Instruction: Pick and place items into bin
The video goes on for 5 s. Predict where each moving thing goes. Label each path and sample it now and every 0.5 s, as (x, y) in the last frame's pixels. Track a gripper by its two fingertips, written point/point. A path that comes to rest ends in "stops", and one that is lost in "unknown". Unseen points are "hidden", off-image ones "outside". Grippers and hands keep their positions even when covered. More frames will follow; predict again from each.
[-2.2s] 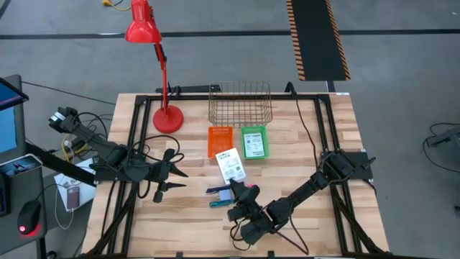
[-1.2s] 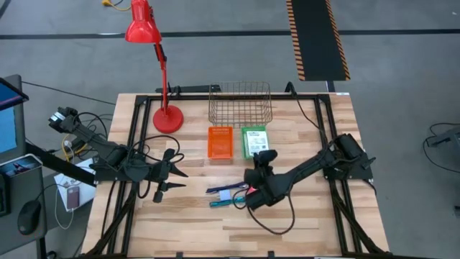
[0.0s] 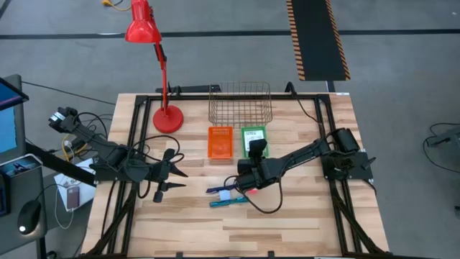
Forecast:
robot's left gripper: (188, 177)/(186, 185) (188, 177)/(186, 185) (188, 177)/(186, 185) (188, 177)/(186, 185) (188, 177)/(186, 185) (188, 177)/(186, 185) (190, 169)/(190, 177) (187, 151)/(188, 160) (173, 148)/(173, 156) stops
robot's right gripper: (251, 151)/(251, 149) (251, 150)/(251, 148) (251, 150)/(251, 147) (251, 152)/(251, 147) (251, 156)/(251, 147) (251, 160)/(251, 153) (249, 171)/(249, 164) (242, 182)/(244, 176) (248, 201)/(249, 195) (243, 199)/(244, 193) (251, 193)/(252, 184)

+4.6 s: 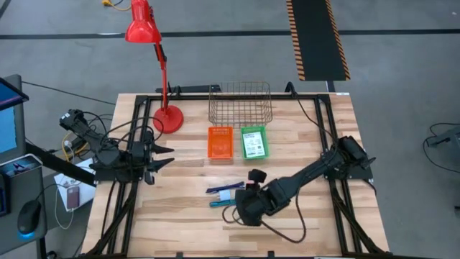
robot's right gripper: (243, 198)/(244, 192) (253, 193)/(254, 183) (253, 195)/(255, 184) (253, 195)/(254, 184) (256, 198)/(256, 187) (259, 197)/(259, 185) (257, 194)/(256, 182) stops

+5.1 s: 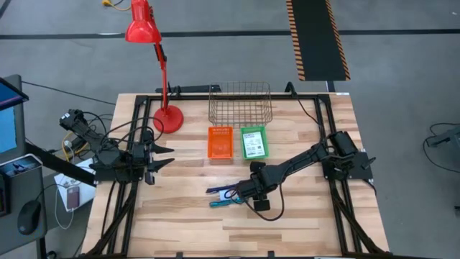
robot's left gripper: (174, 151)/(175, 159) (174, 151)/(175, 159) (174, 153)/(174, 161) (179, 163)/(178, 171) (188, 169)/(188, 175) (200, 171)/(200, 176) (213, 173)/(213, 177) (220, 173)/(218, 177) (222, 172)/(220, 176) stops
robot's right gripper: (256, 192)/(255, 185) (256, 192)/(255, 185) (255, 190)/(254, 184) (250, 185)/(249, 179) (239, 180)/(238, 173) (234, 178)/(233, 171) stops

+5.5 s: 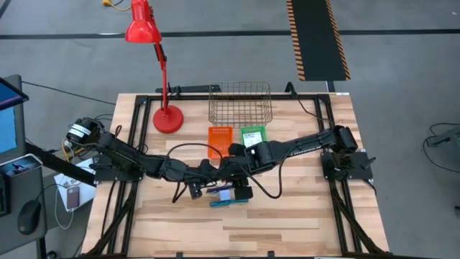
small pink block: hidden hidden hidden hidden (221, 163) (218, 142) (217, 141) (215, 142) (216, 139) stops
robot's left gripper: (226, 175)/(224, 178) (226, 178)/(224, 181) (226, 177)/(224, 180) (226, 176)/(224, 179) (225, 164)/(223, 167) (219, 139)/(217, 144) (218, 139)/(217, 145) (218, 139)/(217, 145) (218, 140)/(216, 147) (218, 150)/(216, 158) (216, 172)/(211, 180)
robot's right gripper: (231, 180)/(230, 173) (230, 180)/(229, 173) (230, 181)/(228, 172) (231, 181)/(230, 171) (249, 178)/(249, 168) (258, 173)/(257, 165) (258, 173)/(257, 165) (258, 173)/(257, 165) (266, 170)/(265, 162) (273, 161)/(273, 153) (272, 158)/(274, 151)

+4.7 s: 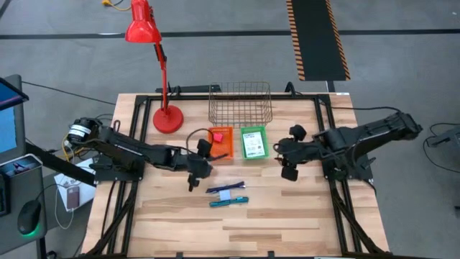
robot's left gripper: (216, 159)/(214, 167) (219, 176)/(213, 184) (224, 173)/(220, 182) (222, 171)/(221, 180) (224, 184)/(224, 192) (225, 184)/(226, 193) (226, 183)/(226, 191) (229, 188)/(229, 197) (225, 190)/(226, 199) stops
robot's right gripper: (275, 157)/(277, 150) (271, 152)/(274, 145) (274, 147)/(279, 142) (274, 152)/(279, 147) (278, 150)/(283, 145) stops

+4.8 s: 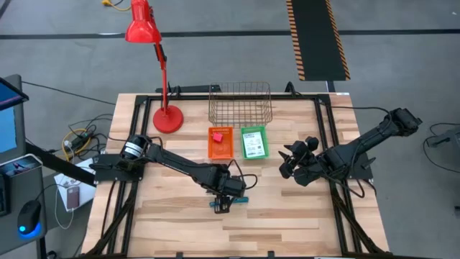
robot's left gripper: (225, 187)/(225, 198) (225, 187)/(226, 198) (224, 190)/(225, 201) (224, 190)/(225, 201) (223, 192)/(224, 203) (223, 194)/(224, 202) (226, 188)/(226, 197) (219, 155)/(219, 163) (218, 136)/(218, 145) (220, 135)/(221, 145) (212, 135)/(211, 145)

